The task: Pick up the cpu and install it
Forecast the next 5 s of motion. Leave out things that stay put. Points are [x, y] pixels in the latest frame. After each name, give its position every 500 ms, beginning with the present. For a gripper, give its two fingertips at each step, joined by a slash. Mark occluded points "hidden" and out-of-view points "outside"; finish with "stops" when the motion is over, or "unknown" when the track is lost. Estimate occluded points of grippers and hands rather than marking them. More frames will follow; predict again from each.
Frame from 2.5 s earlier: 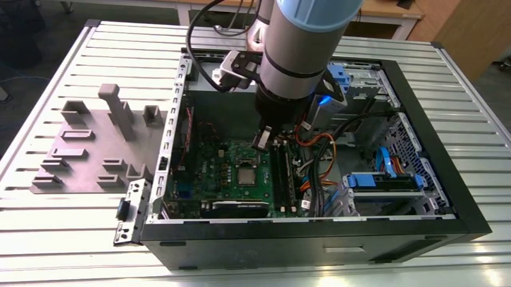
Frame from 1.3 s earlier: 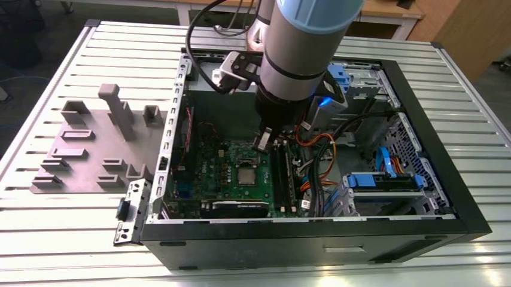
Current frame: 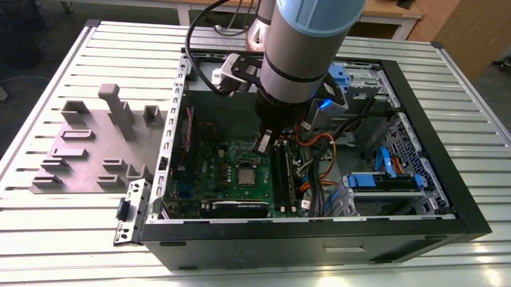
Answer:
metal CPU socket cover: [247, 159] [247, 161] [247, 162] [247, 167] [247, 172] [247, 177] stops
gripper: [268, 148]/[268, 149] [268, 149]/[268, 149] [268, 150]/[268, 150] [268, 150]/[268, 150] [268, 151]/[268, 151] [268, 151]/[268, 151] [268, 151]/[268, 151] [266, 151]/[266, 151] [264, 154]/[264, 154] [261, 156]/[261, 156] [256, 157]/[256, 157]

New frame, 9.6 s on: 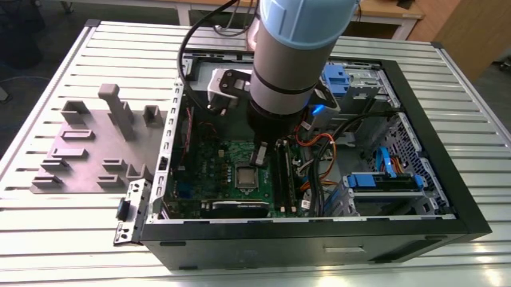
gripper: [264, 158]/[264, 158] [263, 158]/[263, 158] [265, 158]/[265, 158] [269, 157]/[269, 157] [272, 154]/[272, 154] [275, 149]/[275, 150] [276, 145]/[276, 145] [276, 140]/[276, 140] stops

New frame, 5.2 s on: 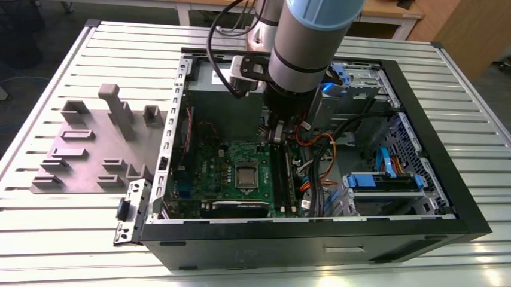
gripper: [274, 138]/[274, 138] [272, 138]/[272, 138] [271, 138]/[271, 138] [271, 139]/[271, 139] [271, 141]/[271, 141] [271, 142]/[271, 142] [271, 144]/[271, 145] [270, 148]/[270, 148] stops

